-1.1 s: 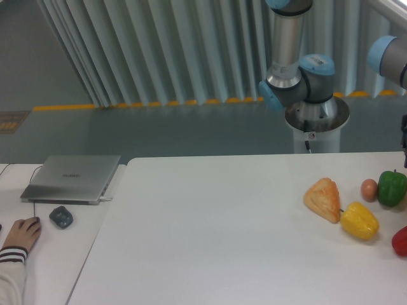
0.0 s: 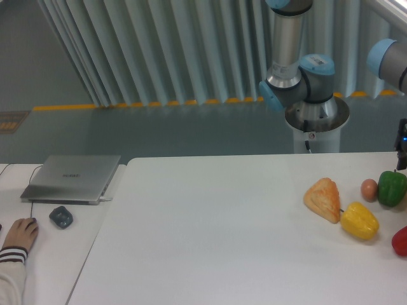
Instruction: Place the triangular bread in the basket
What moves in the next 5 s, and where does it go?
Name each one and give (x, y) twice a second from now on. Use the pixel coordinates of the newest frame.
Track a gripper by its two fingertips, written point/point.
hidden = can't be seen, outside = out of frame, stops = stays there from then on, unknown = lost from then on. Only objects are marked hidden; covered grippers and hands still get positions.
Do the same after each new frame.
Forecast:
gripper: outside/(404, 171) outside/(385, 173) (361, 186)/(337, 164) (317, 178)/(295, 158) (317, 184)/(299, 163) (316, 192)/(299, 170) (318, 200)/(304, 176) (319, 204)/(306, 181) (321, 205)/(310, 183) (321, 203)/(312, 187) (317, 196)/(316, 194)

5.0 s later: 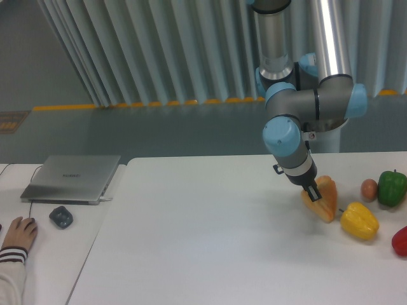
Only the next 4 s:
triangular bread: (321, 198) (318, 192) (344, 184) (393, 174) hidden hidden hidden hidden hidden
gripper: (317, 196)/(316, 194) (305, 188)/(303, 185) (331, 179)/(329, 176) (391, 168)/(389, 165) outside outside outside outside outside

